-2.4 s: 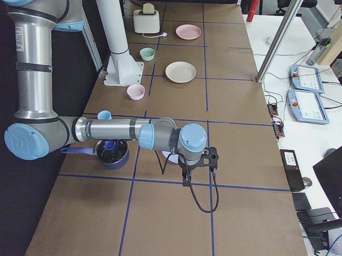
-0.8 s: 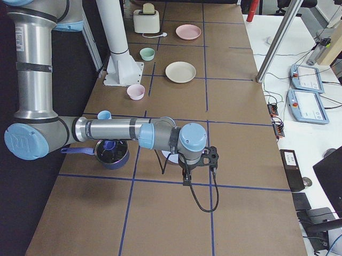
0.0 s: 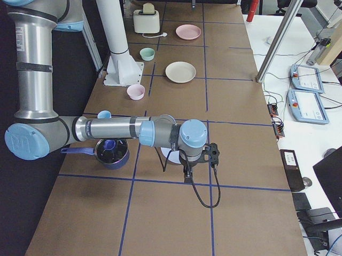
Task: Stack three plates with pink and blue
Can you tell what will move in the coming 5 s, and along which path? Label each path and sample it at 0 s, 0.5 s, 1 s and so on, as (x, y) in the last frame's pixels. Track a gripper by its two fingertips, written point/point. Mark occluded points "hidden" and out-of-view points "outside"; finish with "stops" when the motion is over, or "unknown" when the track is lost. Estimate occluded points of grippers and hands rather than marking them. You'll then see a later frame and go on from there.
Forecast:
pink plate: (188, 32) (188, 32) (188, 32) (188, 32) (188, 32) (189, 28) (191, 26) (196, 29) (193, 44) (188, 55) (184, 62)
robot's left gripper: (192, 7)/(193, 10) (190, 20)/(191, 23) (188, 25)/(190, 28) (188, 26)/(188, 30) (186, 28)/(187, 29) (186, 25)/(186, 25) (188, 20)/(188, 20) (193, 21)/(193, 21) (188, 40)/(188, 40) (181, 52)/(181, 52) (176, 57)/(176, 58)
robot's right gripper: (187, 158)/(187, 178) (187, 158)/(187, 177) (187, 158)/(187, 177) (187, 158)/(187, 177) (187, 158)/(188, 177) (187, 158)/(188, 177) (188, 156)/(189, 175) (190, 152)/(191, 171) (193, 148)/(194, 167) (194, 143)/(194, 160) (192, 139)/(192, 155)

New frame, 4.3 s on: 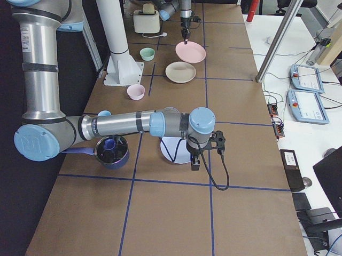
pink plate: (191, 52) (186, 58) (181, 65) (180, 68) (180, 70) stops
light blue plate: (181, 147) (181, 147) (181, 147) (181, 147) (181, 147) (180, 147) (180, 145) (180, 144) (184, 133) (194, 106) (201, 84)
robot's left gripper: (184, 47)/(185, 47) (178, 55)/(178, 55) (175, 59)/(176, 59) (174, 56)/(177, 58) (177, 52)/(181, 55) (177, 50)/(181, 53) (177, 50)/(182, 53) (178, 49)/(183, 52) (183, 44)/(188, 46) (189, 31)/(192, 34) (190, 22)/(191, 25)
robot's right gripper: (192, 146)/(194, 165) (193, 140)/(194, 157) (191, 138)/(190, 154) (188, 141)/(188, 156) (182, 150)/(182, 165) (179, 156)/(178, 170) (178, 159)/(177, 170) (178, 161)/(178, 163) (183, 148)/(183, 148) (192, 122)/(192, 123) (195, 98)/(195, 99)

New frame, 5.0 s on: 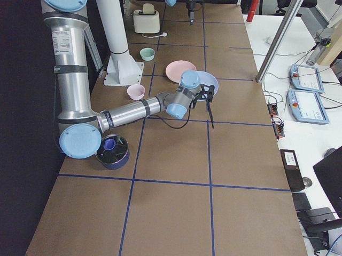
light blue plate: (201, 84) (196, 75) (190, 66) (185, 64) (182, 67) (181, 70) stops
robot's left gripper: (190, 23)/(191, 26) (190, 14)/(190, 17) (189, 11)/(189, 14) (189, 10)/(189, 13) (189, 9)/(188, 13) (188, 7)/(187, 11) (187, 1)/(186, 5) outside/(185, 0) outside/(187, 0) stops
robot's right gripper: (195, 100)/(195, 101) (191, 84)/(190, 84) (184, 74)/(184, 75) (180, 74)/(180, 75) (178, 75)/(178, 76) (185, 68)/(183, 79) (194, 76)/(195, 87) (198, 96)/(202, 109) (198, 129)/(203, 145) (198, 147)/(199, 165) (194, 165)/(193, 184)

